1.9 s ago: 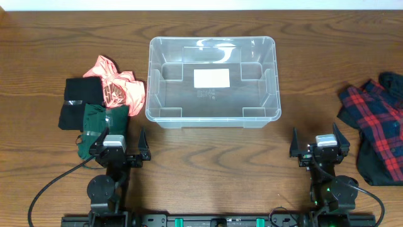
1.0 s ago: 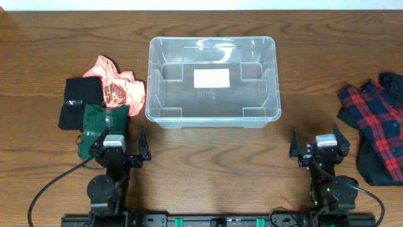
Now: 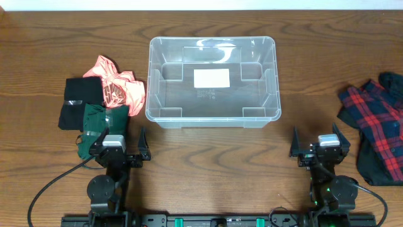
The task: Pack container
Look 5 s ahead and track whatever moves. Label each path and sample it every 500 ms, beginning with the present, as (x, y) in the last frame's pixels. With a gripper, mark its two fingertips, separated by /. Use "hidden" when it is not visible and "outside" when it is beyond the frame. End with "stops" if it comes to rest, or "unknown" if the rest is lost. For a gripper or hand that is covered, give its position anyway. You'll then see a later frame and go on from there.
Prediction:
red plaid shirt: (380, 125) (380, 125) (380, 125) (380, 125) (380, 125) (380, 125) (380, 125) (380, 124) (380, 122) (381, 119) (351, 57)
robot's left gripper: (109, 128)/(142, 128) (109, 133)/(141, 129) (112, 132)/(144, 126) (114, 134)/(145, 127) (114, 134)/(145, 127) (114, 134)/(145, 127) (114, 134)/(145, 127) (114, 134)/(145, 127) (114, 134)/(145, 128) (114, 135)/(145, 128) (91, 150)/(122, 134)
robot's right gripper: (296, 127)/(332, 125) (308, 122)/(345, 124) (313, 117)/(351, 116) (350, 132)/(388, 136) (363, 133)/(399, 135) (371, 137)/(394, 139) (367, 136)/(395, 138) (369, 130)/(399, 133) (371, 127)/(396, 130) (381, 128)/(381, 128) (372, 61)/(372, 61)

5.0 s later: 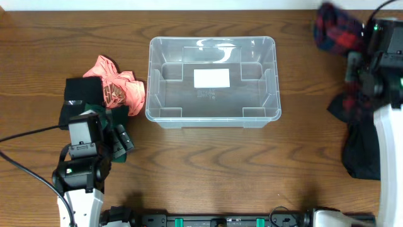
clear plastic bin: (213, 81) (213, 81) (220, 81) (222, 81) stops
red plaid shirt: (351, 57) (252, 42) (231, 75) (223, 86) (222, 88) (222, 88) (222, 88) (222, 88) (222, 88) (222, 88) hidden
large black garment: (372, 131) (372, 131) (372, 131) (372, 131) (372, 131) (372, 131) (372, 130) (357, 77) (265, 57) (231, 71) (222, 85)
robot's right gripper: (372, 61)/(372, 61) (276, 46)/(277, 46) (237, 74)/(237, 74) (214, 88)/(239, 73) (335, 70)/(376, 75) (340, 130)/(373, 138) (365, 137)/(365, 137) (361, 88)/(361, 88) (269, 53)/(269, 53) (221, 100)/(222, 99) (223, 87)/(249, 68)

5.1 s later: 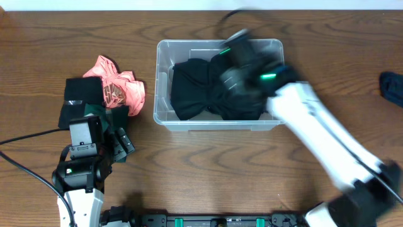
folded navy garment: (394, 88) hidden hidden hidden hidden hidden hidden (177, 82) (173, 85) (184, 97) (185, 97)
robot's right gripper: (245, 69)/(277, 54) (360, 80)/(397, 84) (380, 90)/outside (393, 94)/(401, 95) (367, 68)/(367, 68) (266, 46)/(266, 45) (187, 81)/(187, 81) (185, 107)/(187, 97) (177, 85)/(191, 57) (185, 78)/(194, 66) (182, 103)/(191, 90)

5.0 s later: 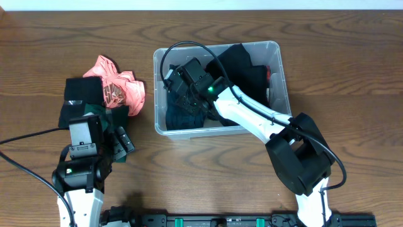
folded green garment: (104, 132) (104, 132) (104, 132) (107, 132) (112, 123) (146, 99) (217, 83) (259, 86) (256, 89) stops
robot's left gripper: (92, 153)/(122, 137) (86, 152)/(116, 135) (52, 145)/(76, 120) (84, 138)/(105, 123) (105, 124)/(106, 123) (130, 95)/(131, 95) (225, 71)/(227, 71) (247, 85)/(250, 83) (205, 83)/(231, 75) (212, 67)/(242, 83) (235, 68)/(260, 89)
robot's right gripper: (182, 103)/(191, 90) (222, 77)/(241, 63) (271, 85)/(296, 79) (275, 84)/(300, 79) (277, 82)/(302, 78) (315, 78)/(352, 77) (324, 86)/(362, 87) (324, 87)/(362, 88) (323, 87)/(361, 88) (335, 90)/(352, 91) (367, 98)/(372, 99)

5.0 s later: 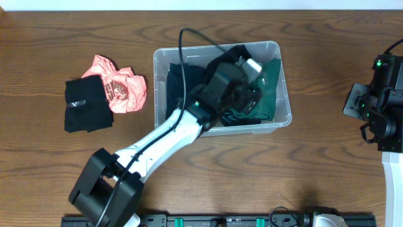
folded green garment: (256, 89) (256, 89) (245, 87) stops
folded black garment with tape: (88, 104) (88, 104) (88, 104) (88, 104) (88, 104) (91, 103) (90, 103) (92, 102) (96, 100) (99, 98) (130, 86)
robot's left gripper: (235, 68)/(260, 89) (239, 67)/(262, 86) (223, 64)/(248, 81) (129, 64)/(164, 67) (84, 92)/(111, 78) (104, 98)/(126, 84) (96, 98)/(120, 84) (39, 114)/(64, 94) (65, 113)/(86, 100) (83, 100)/(85, 98) (132, 60)/(134, 60)

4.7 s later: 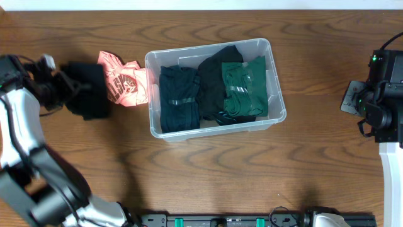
folded black garment with tape: (86, 90) (152, 84) (209, 80) (206, 86) stops
pink printed shirt: (121, 80) (121, 80) (121, 80) (121, 80) (121, 80) (121, 80) (121, 80) (122, 80) (123, 80) (125, 80) (125, 65)
robot's left gripper: (77, 84)/(79, 83) (165, 67)/(167, 67) (202, 78)/(204, 77) (187, 91)/(198, 83) (196, 50)/(210, 50) (195, 74)/(215, 75) (105, 52)/(140, 42) (89, 94)/(111, 77) (105, 94)/(124, 77) (115, 86)/(116, 86) (105, 74)/(106, 73)

